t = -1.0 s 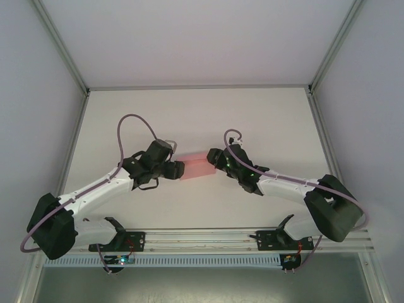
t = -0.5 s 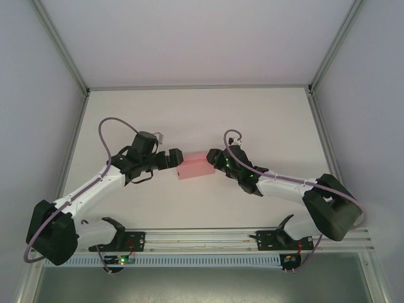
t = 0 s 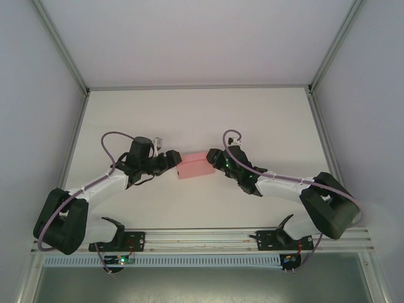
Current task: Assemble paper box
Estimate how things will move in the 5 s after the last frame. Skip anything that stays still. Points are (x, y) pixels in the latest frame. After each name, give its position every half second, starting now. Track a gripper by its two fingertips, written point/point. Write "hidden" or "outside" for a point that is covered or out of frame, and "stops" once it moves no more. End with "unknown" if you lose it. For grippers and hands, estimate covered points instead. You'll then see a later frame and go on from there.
pink paper box: (196, 165) (196, 163) (197, 161) (197, 159) (196, 158) (194, 158) stops
robot's left gripper: (172, 163)/(182, 157) (177, 159)/(181, 157) (178, 158)/(181, 156) (179, 156)/(182, 156) (179, 150)/(182, 149) (168, 153)/(184, 149) (143, 130)/(164, 125) (130, 138)/(152, 131) (131, 142)/(153, 135) (131, 145)/(153, 138) (131, 146)/(153, 139)
robot's right gripper: (209, 153)/(214, 155) (211, 152)/(214, 154) (213, 151)/(215, 152) (213, 150)/(215, 150) (211, 145)/(213, 145) (207, 144)/(215, 146) (197, 134)/(212, 127) (187, 161)/(185, 138) (192, 165)/(188, 144) (191, 161)/(189, 150) (193, 154)/(192, 146)

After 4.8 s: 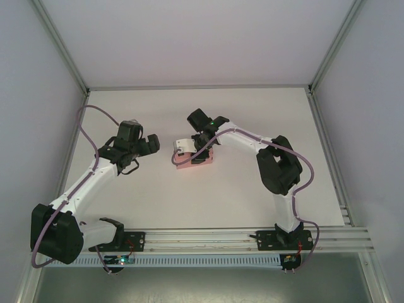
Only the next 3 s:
pink paper box: (194, 155) hidden (201, 148) (203, 152) stops
robot's left gripper: (132, 145)/(153, 138) (131, 146)/(152, 139) (131, 146)/(152, 139) (131, 147)/(153, 140) (129, 146)/(150, 139) (114, 142)/(136, 135) (111, 145)/(132, 140)
robot's right gripper: (191, 159)/(189, 151) (197, 146)/(196, 137) (198, 150)/(198, 141) (200, 164)/(201, 144) (203, 159)/(210, 138) (255, 125)/(279, 125) (272, 135)/(295, 138)

